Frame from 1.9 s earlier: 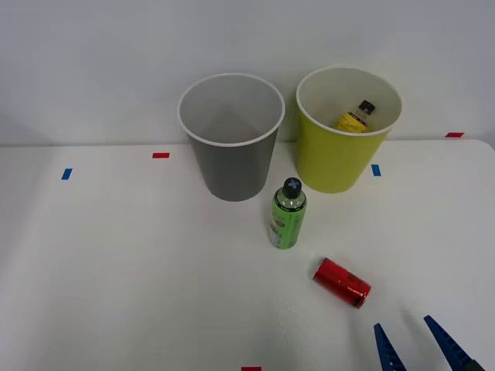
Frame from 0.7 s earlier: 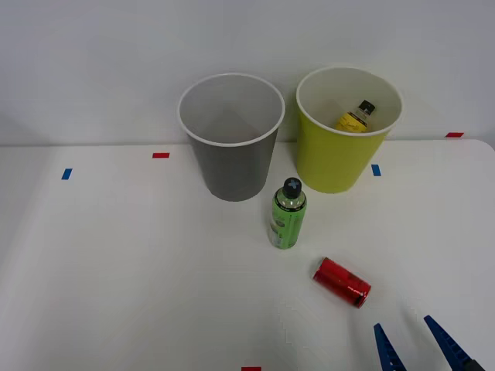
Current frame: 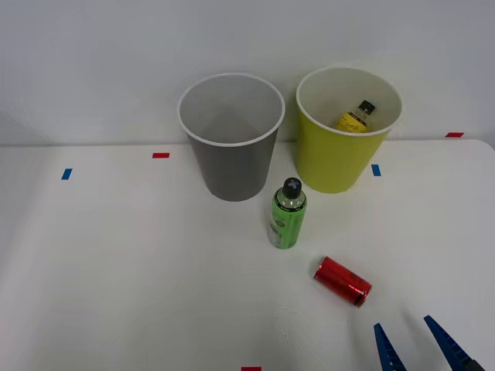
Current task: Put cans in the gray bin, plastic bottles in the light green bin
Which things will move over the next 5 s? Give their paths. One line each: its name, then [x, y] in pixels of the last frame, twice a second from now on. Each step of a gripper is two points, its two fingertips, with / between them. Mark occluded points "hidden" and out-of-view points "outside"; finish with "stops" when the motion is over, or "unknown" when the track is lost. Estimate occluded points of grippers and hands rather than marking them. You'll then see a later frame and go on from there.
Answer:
robot's right gripper: [380, 328]/[426, 320] [380, 328]/[426, 320] [380, 328]/[426, 320] [380, 328]/[426, 320] [384, 327]/[424, 321] [370, 312]/[416, 303] [369, 293]/[421, 286] [378, 270]/[439, 269] [361, 284]/[419, 270] [343, 293]/[396, 266] [342, 285]/[391, 258]

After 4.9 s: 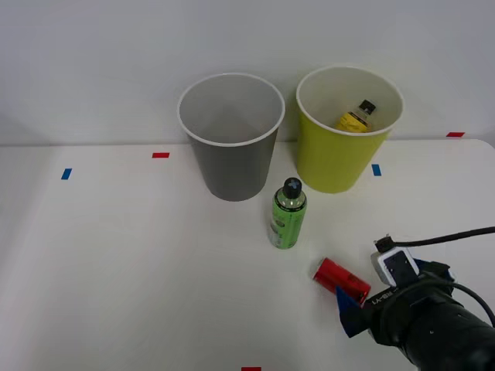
robot's right gripper: [340, 287]/[391, 260] [341, 290]/[386, 257] [336, 298]/[375, 260] [333, 299]/[371, 263] [320, 295]/[356, 261] [314, 295]/[348, 259] [313, 296]/[346, 260] [303, 290]/[336, 257] [303, 286]/[336, 253] [312, 292]/[345, 257] [321, 284]/[339, 265]

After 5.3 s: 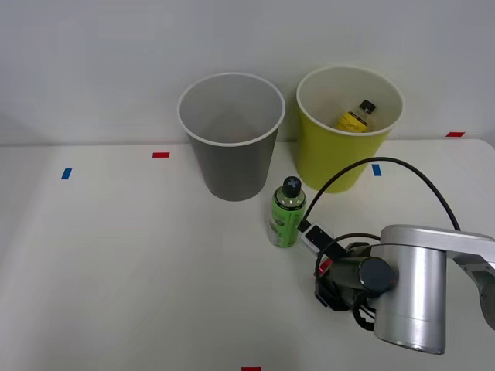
red soda can: [342, 281] [342, 283] [343, 280] [344, 256] [345, 231] [341, 199] [330, 152] [307, 119] [277, 98] [246, 76] [241, 96]
robot's right gripper: [321, 283]/[338, 265] [326, 282]/[335, 272] [327, 277]/[336, 268] [334, 249]/[346, 243] [340, 226]/[352, 222] [327, 184]/[340, 182] [317, 136]/[329, 136] [309, 78]/[319, 80] [274, 59]/[284, 61] [233, 56]/[244, 54] [210, 58]/[220, 56]

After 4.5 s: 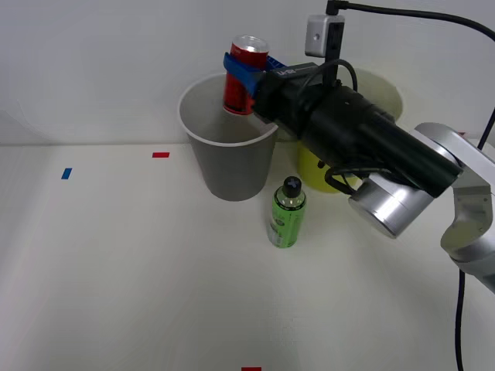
red soda can: [244, 75] [240, 97] [236, 120] [234, 134] hidden hidden hidden hidden hidden hidden hidden
robot's right gripper: [230, 57]/[241, 55] [210, 58]/[220, 56] [208, 60]/[230, 56] [196, 56]/[244, 48] [214, 55]/[260, 48] [279, 65]/[321, 66] [336, 104]/[375, 106] [361, 162]/[395, 168] [389, 198]/[418, 210] [402, 218]/[434, 231] [407, 234]/[449, 242]

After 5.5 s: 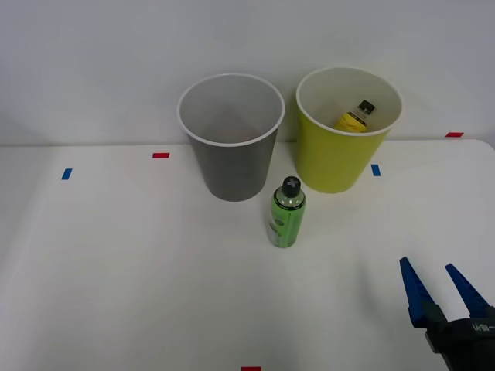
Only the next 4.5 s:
robot's right gripper: [406, 265]/[448, 271] [410, 287]/[455, 289] [396, 292]/[433, 293] [366, 305]/[402, 302] [361, 322]/[405, 310] [376, 336]/[424, 326] [378, 347]/[431, 336] stops

